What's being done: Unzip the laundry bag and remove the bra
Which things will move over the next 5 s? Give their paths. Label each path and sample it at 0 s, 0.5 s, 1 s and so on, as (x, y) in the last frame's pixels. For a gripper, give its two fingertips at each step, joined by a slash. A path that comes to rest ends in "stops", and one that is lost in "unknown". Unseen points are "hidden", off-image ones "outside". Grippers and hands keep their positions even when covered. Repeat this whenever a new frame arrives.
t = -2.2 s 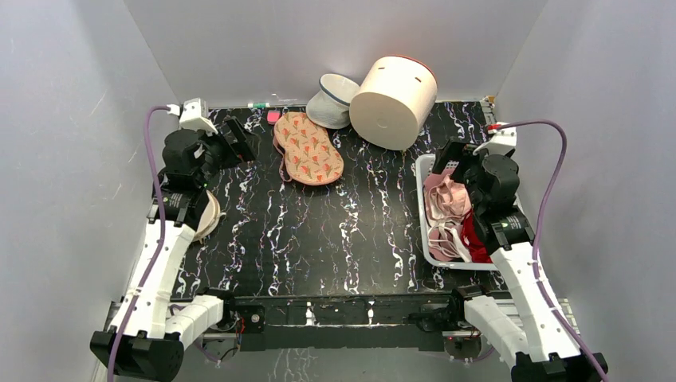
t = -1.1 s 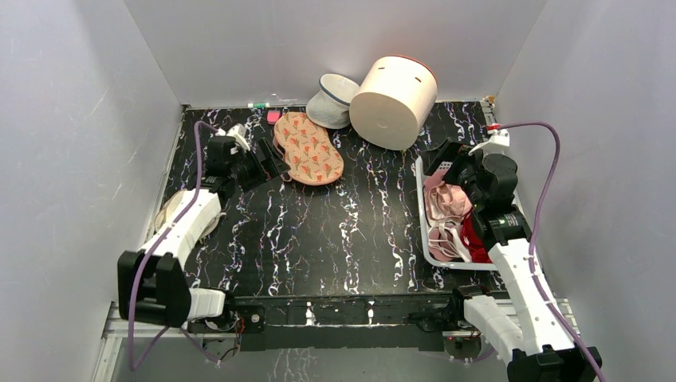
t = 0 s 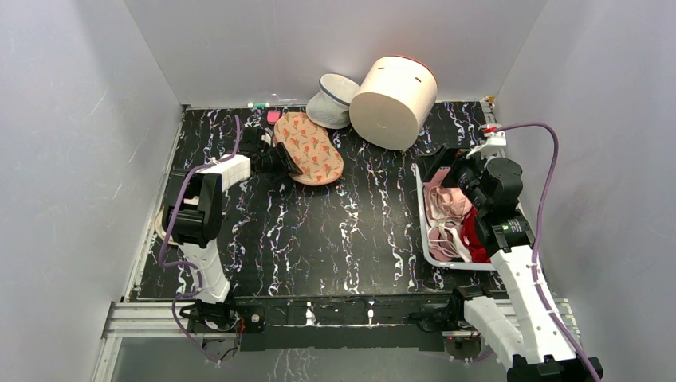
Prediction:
peach patterned laundry bag: (308, 149) (303, 167) (300, 190) (308, 200) (314, 202) (314, 203) (314, 203) (312, 202) (301, 201) (290, 203) (291, 204)
robot's left gripper: (294, 178)/(301, 173) (291, 198)/(291, 198) (288, 226)/(288, 226) (296, 232)/(297, 230) (295, 219)/(318, 210) (275, 188)/(302, 183) (271, 187)/(298, 183) (268, 200)/(296, 196) (268, 207)/(295, 202) (284, 193)/(312, 193) (302, 176)/(322, 182)
robot's right gripper: (417, 156)/(445, 156) (413, 159)/(439, 159) (399, 170)/(421, 170) (359, 198)/(379, 195) (350, 209)/(372, 206) (341, 219)/(362, 215) (338, 228)/(360, 223) (338, 224)/(361, 220) (297, 248)/(316, 236) (335, 225)/(358, 213) (350, 220)/(375, 212)

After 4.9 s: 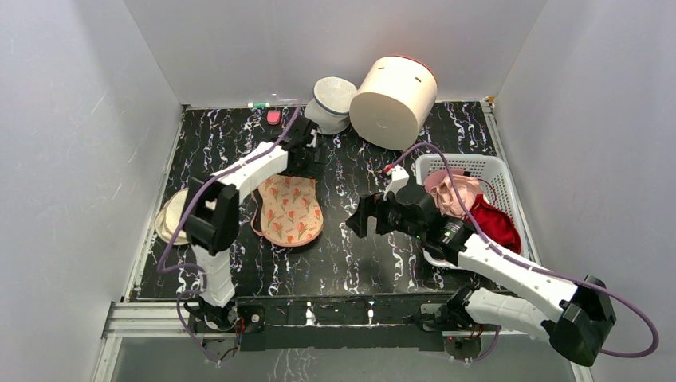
peach patterned laundry bag: (290, 204) (294, 204) (294, 209) (292, 217) (292, 217) (292, 214) (290, 214) stops
robot's left gripper: (294, 175)/(318, 179) (312, 181)/(321, 185) (320, 191)/(322, 191) (316, 206)/(322, 210) (318, 198)/(339, 209) (330, 200)/(337, 205) (327, 197)/(332, 201) (326, 203)/(326, 203) stops
robot's right gripper: (347, 222)/(371, 214) (354, 222)/(378, 214) (358, 223)/(383, 216) (360, 223)/(386, 217) (363, 224)/(389, 218) (369, 221)/(396, 216) (370, 222)/(397, 217) (371, 221)/(399, 217) (362, 220)/(384, 215) (341, 213)/(353, 206) (340, 204)/(347, 198)

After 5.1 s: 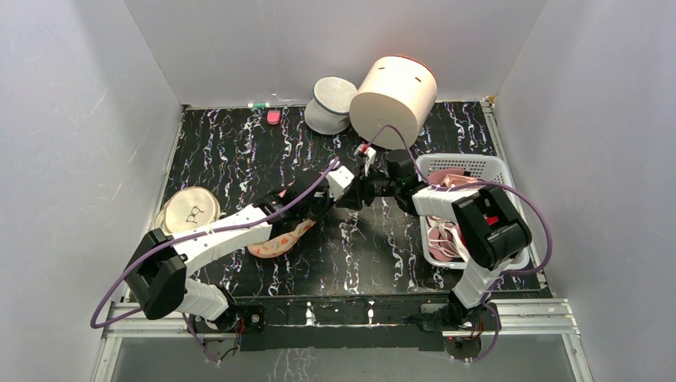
peach patterned laundry bag: (289, 219) (290, 221) (291, 224) (293, 225) (294, 226) (296, 227) (296, 227) (297, 227) (298, 224) (302, 219) (306, 211)
robot's left gripper: (328, 204)/(328, 204) (328, 203)/(328, 203) (328, 203)/(328, 203) (329, 204)/(334, 209) (325, 197)/(343, 216) (328, 202)/(344, 220) (315, 201)/(336, 217) (331, 208)/(338, 214) (334, 214)/(334, 214) (331, 218)/(335, 223) (329, 222)/(342, 234)
robot's right gripper: (336, 203)/(340, 198) (336, 202)/(337, 201) (338, 200)/(338, 200) (342, 210)/(342, 210) (340, 211)/(340, 211) (341, 210)/(341, 210) (342, 213)/(342, 213) (345, 215)/(345, 215) (353, 213)/(353, 213) (358, 220)/(358, 220) (346, 235)/(346, 235)

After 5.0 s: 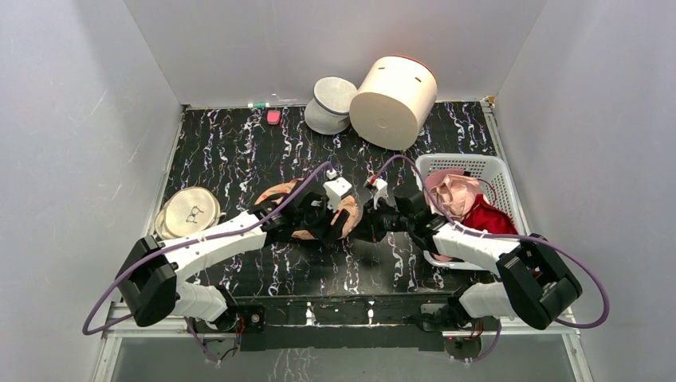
robot's left gripper: (328, 220)/(341, 233) (333, 227)/(340, 233) (332, 228)/(341, 237) (334, 232)/(335, 233) (331, 235)/(331, 235) (332, 231)/(344, 242) (339, 230)/(349, 239) (336, 235)/(341, 240) (333, 239)/(334, 240) (328, 239)/(331, 242) (329, 236)/(343, 250)

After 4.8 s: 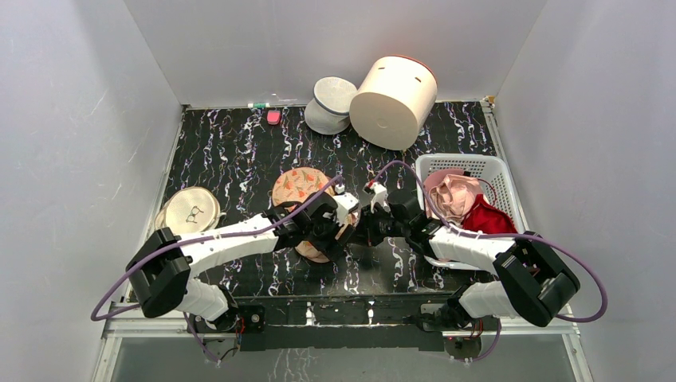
peach patterned laundry bag: (314, 213) (315, 211) (319, 207) (324, 205) (323, 209) (324, 210) (325, 209) (328, 209) (328, 211) stops
robot's left gripper: (328, 236)/(342, 250) (331, 235)/(336, 240) (325, 237)/(325, 237) (321, 235)/(323, 236) (326, 234)/(337, 245) (329, 235)/(332, 238) (325, 233)/(325, 233) (318, 231)/(320, 233) (314, 223)/(335, 240) (325, 223)/(339, 235) (325, 224)/(326, 225)
robot's right gripper: (347, 239)/(347, 239) (346, 240)/(346, 240) (351, 234)/(351, 234) (353, 229)/(353, 229) (343, 236)/(343, 236) (342, 237)/(342, 237) (349, 228)/(349, 228) (350, 223)/(350, 223) (342, 226)/(342, 226) stops

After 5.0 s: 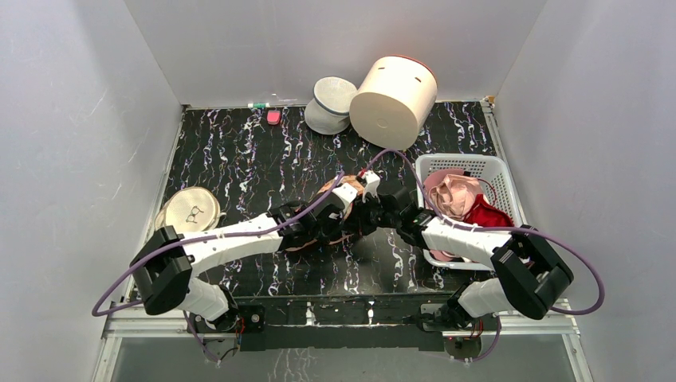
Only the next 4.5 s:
peach patterned laundry bag: (325, 214) (322, 216) (318, 223) (312, 227) (310, 228) (307, 230) (302, 231) (297, 232) (294, 231) (295, 226)
robot's left gripper: (327, 224)/(329, 226) (317, 227)/(317, 227) (311, 229)/(323, 239) (328, 219)/(343, 233) (332, 223)/(333, 224) (322, 226)/(322, 226) (320, 227)/(332, 239) (331, 223)/(346, 238) (335, 228)/(337, 230) (325, 224)/(325, 225)
robot's right gripper: (342, 226)/(342, 226) (354, 216)/(354, 216) (354, 219)/(354, 219) (346, 226)/(346, 226) (345, 227)/(345, 227) (358, 218)/(358, 218) (351, 226)/(351, 226) (348, 228)/(348, 228) (348, 227)/(348, 227) (351, 220)/(351, 220)

